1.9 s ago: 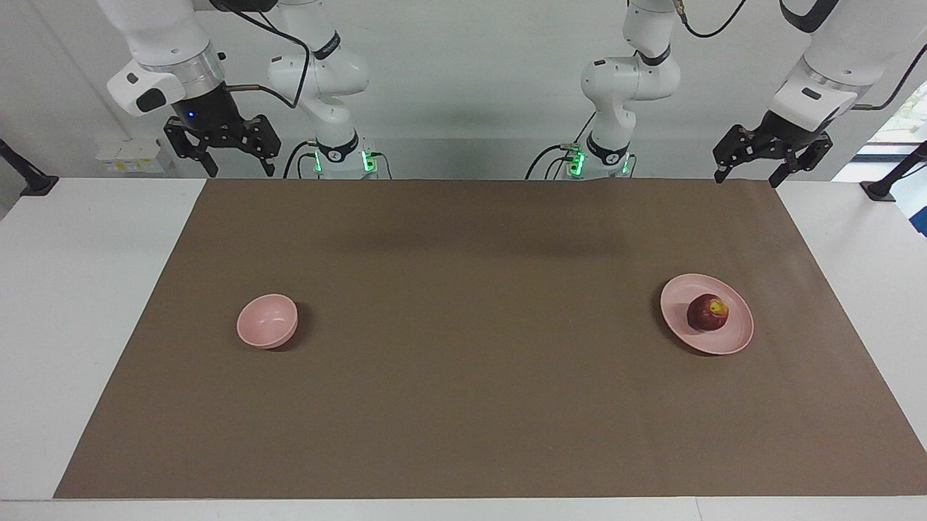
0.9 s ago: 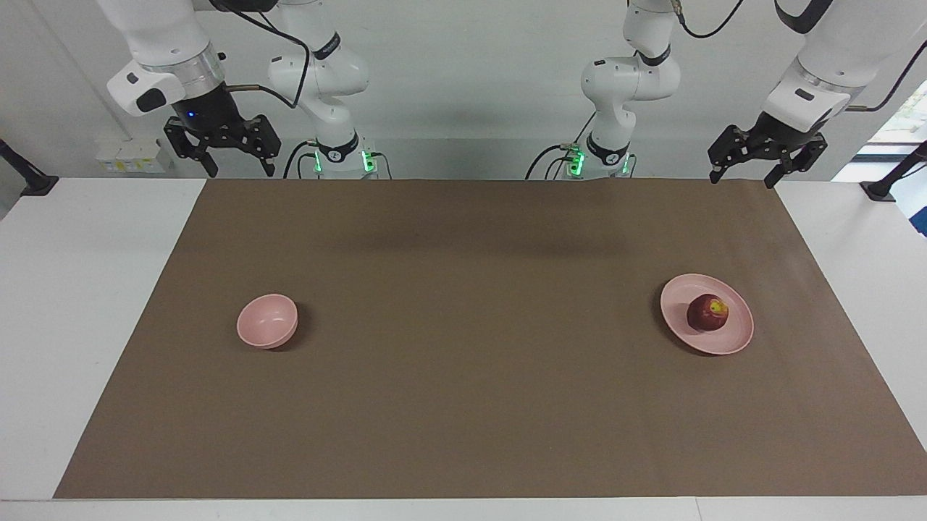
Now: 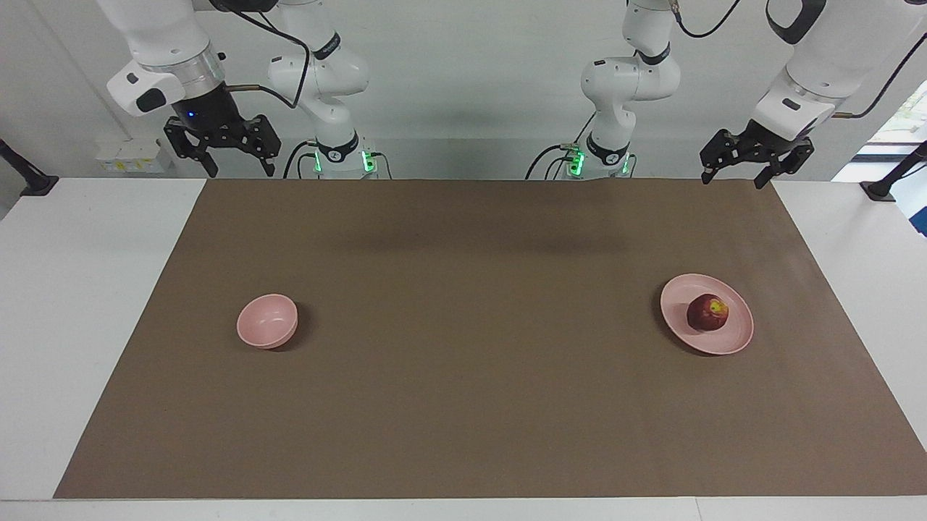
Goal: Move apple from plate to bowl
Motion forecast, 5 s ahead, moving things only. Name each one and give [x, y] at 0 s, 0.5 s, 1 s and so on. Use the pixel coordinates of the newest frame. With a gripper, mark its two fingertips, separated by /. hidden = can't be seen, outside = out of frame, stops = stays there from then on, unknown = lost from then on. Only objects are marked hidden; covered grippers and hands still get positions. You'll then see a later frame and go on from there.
dark red apple: [707, 313] [707, 313] [707, 313] [707, 313] [707, 313] [707, 313] [707, 313] [707, 313] [712, 292] [692, 267] [645, 257]
robot's left gripper: [708, 181]/[757, 184] [702, 208]/[749, 211] [711, 229]/[757, 231] [710, 259]/[755, 261] [701, 295]/[744, 296] [699, 312]/[740, 312] [692, 324]/[732, 323] [689, 332]/[717, 329] [696, 309]/[724, 305] [682, 279]/[711, 275] [626, 273]/[652, 265]
robot's right gripper: [216, 173]/[269, 172] [216, 173]/[269, 172] [216, 173]/[269, 172] [215, 173]/[268, 172] [215, 173]/[268, 172] [214, 173]/[267, 172] [214, 173]/[267, 172] [214, 172]/[267, 172] [215, 173]/[267, 172] [233, 176]/[276, 170] [292, 201]/[321, 191]

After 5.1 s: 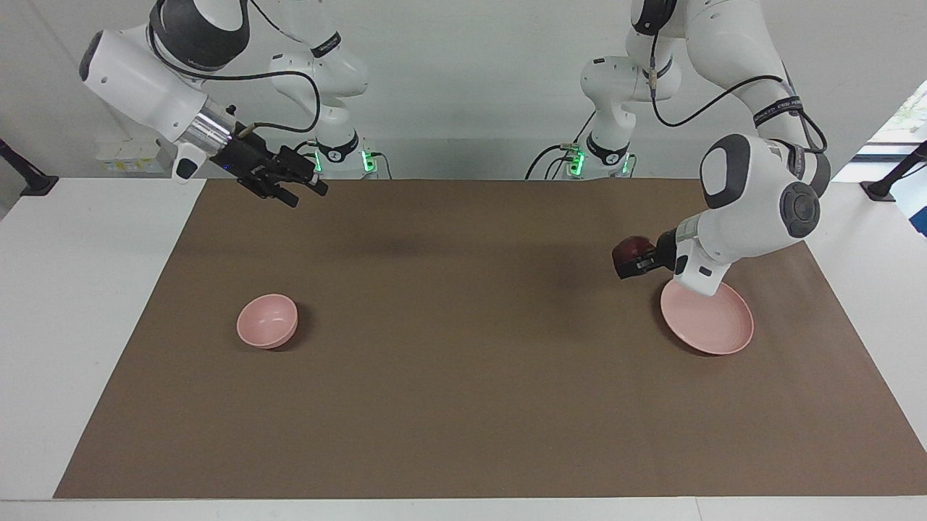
dark red apple: [634, 256] [582, 256] [503, 227] [458, 205] [420, 195] [407, 190] [403, 188] [400, 184] [396, 186] [365, 207] [305, 236]
robot's left gripper: [617, 273]/[640, 263] [572, 280]/[582, 260] [488, 248]/[501, 229] [431, 217]/[443, 196] [408, 219]/[414, 190] [391, 215]/[397, 186] [389, 212]/[395, 183] [385, 208]/[392, 180] [386, 209]/[393, 179] [424, 237]/[427, 197] [465, 262]/[465, 221]
robot's right gripper: [298, 203]/[326, 192] [330, 205]/[345, 191] [399, 205]/[412, 194] [410, 205]/[417, 194] [410, 194]/[416, 179] [405, 195]/[410, 179] [397, 200]/[401, 181] [402, 199]/[406, 183] [402, 199]/[406, 184] [366, 217]/[373, 205] [297, 242]/[318, 240]

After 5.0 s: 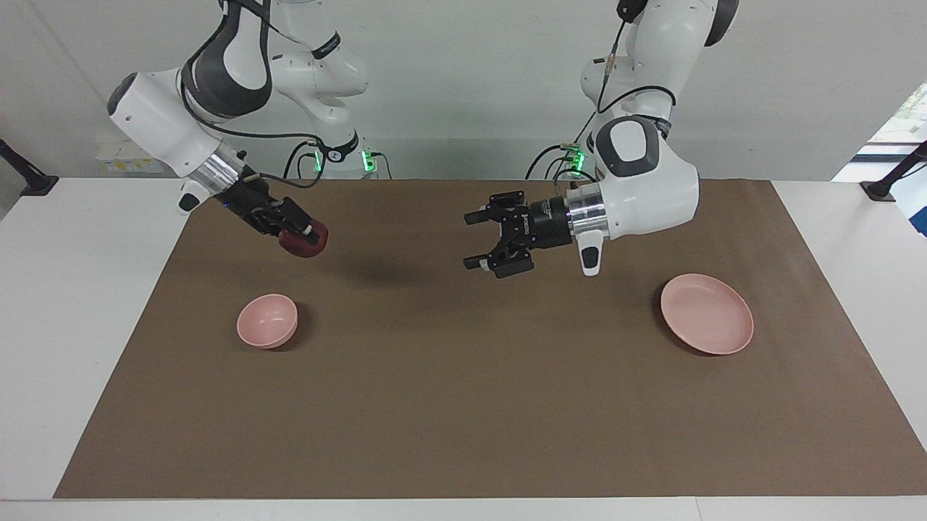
dark red apple: [303, 237] [264, 279] [255, 305] [261, 314] [265, 319] [268, 320] stops
robot's left gripper: [467, 263]/[467, 222] [538, 274]/[546, 241] [580, 281]/[589, 250] [599, 289]/[616, 260] [609, 283]/[640, 271] [623, 272]/[667, 271] [631, 273]/[678, 275] [677, 265]/[729, 268] [713, 217]/[767, 219] [718, 212]/[771, 215] [708, 200]/[760, 203]
robot's right gripper: [295, 243]/[316, 241] [247, 286]/[278, 288] [235, 313]/[271, 314] [244, 319]/[280, 318] [249, 322]/[284, 322] [250, 326]/[286, 326] [237, 314]/[282, 315] [221, 243]/[271, 246] [201, 182]/[256, 184] [202, 165]/[255, 167] [203, 165]/[255, 167]

